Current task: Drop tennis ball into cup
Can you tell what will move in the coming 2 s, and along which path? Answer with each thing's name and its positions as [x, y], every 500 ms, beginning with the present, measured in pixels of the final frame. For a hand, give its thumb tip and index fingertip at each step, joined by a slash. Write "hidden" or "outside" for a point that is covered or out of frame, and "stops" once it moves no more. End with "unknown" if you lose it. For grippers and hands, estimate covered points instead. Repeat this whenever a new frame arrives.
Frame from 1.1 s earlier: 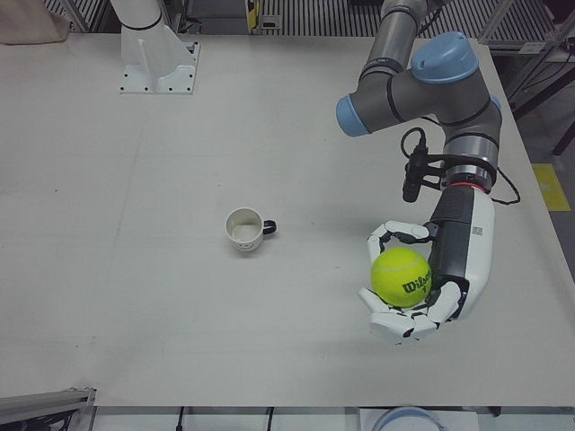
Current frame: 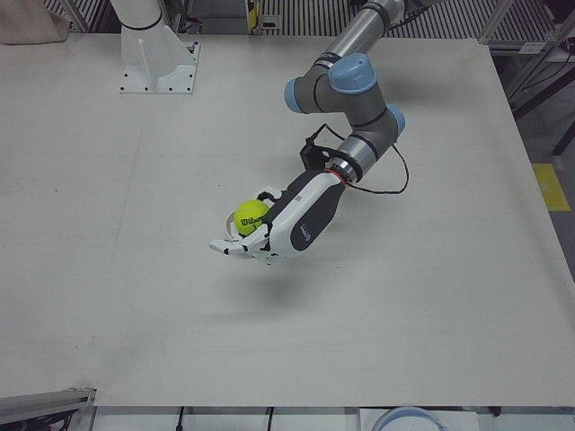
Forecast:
yellow tennis ball: [252, 218] [244, 215] [245, 222] [245, 229] [245, 233]
five-fingered robot hand: [255, 205]/[211, 244] [249, 203]/[205, 238] [254, 206]/[217, 243] [259, 208]/[230, 248] [261, 209]/[236, 251]

